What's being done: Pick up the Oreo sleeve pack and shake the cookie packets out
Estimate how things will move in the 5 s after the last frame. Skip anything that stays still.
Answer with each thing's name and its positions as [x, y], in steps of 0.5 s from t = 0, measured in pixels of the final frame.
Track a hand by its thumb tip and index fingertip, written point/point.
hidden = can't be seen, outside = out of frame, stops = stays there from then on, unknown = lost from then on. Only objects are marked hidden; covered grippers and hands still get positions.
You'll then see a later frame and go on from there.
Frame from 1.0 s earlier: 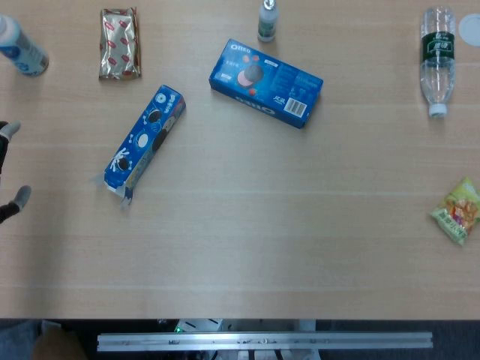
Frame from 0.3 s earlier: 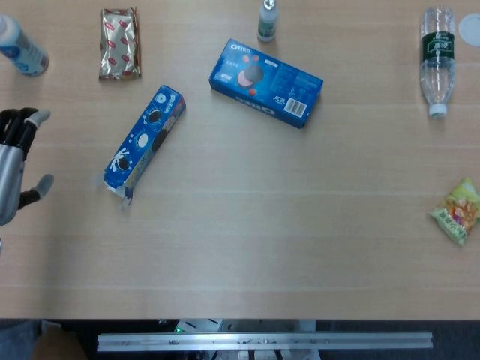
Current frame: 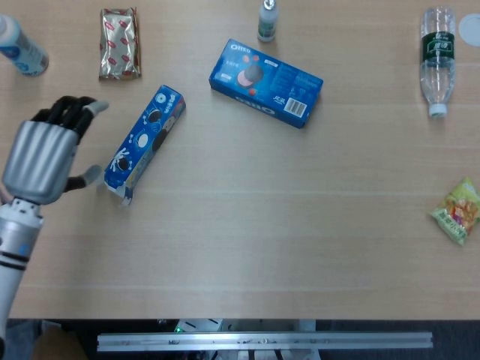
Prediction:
long blue Oreo sleeve box: [144, 142] [144, 142] [144, 142] [137, 138] [128, 131] [125, 127] [124, 126] [123, 129] [138, 139] [173, 142] [212, 133]
left robot hand: [98, 169]/[107, 104] [136, 174]/[152, 105] [147, 177]/[164, 111] [126, 170]/[139, 106] [118, 160]/[129, 94] [141, 151]/[153, 84] [147, 140]/[157, 77] [146, 138]/[153, 87] [161, 149]/[166, 106] [193, 152]/[197, 107] [224, 144]/[231, 97]

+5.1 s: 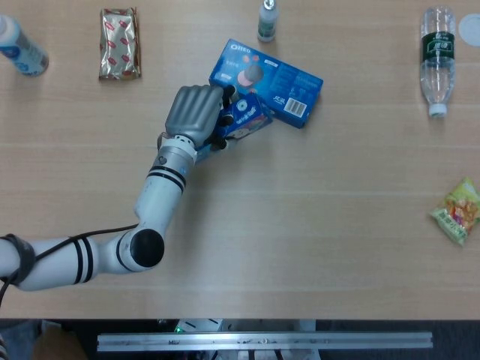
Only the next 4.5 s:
long blue Oreo sleeve box: [217, 131] [234, 124] [245, 118] [249, 111] [229, 109] [193, 113] [175, 121] [172, 123] stops
dark blue cookie packet: hidden hidden hidden [217, 169] [229, 184] stops
left robot hand: [229, 142]/[235, 95] [253, 130]/[256, 73] [265, 122]/[259, 68] [267, 117]/[257, 59] [248, 120]/[249, 64] [208, 129]/[220, 78] [183, 131]/[199, 64] [134, 135]/[135, 66] [57, 165]/[50, 101] [23, 187]/[11, 123]

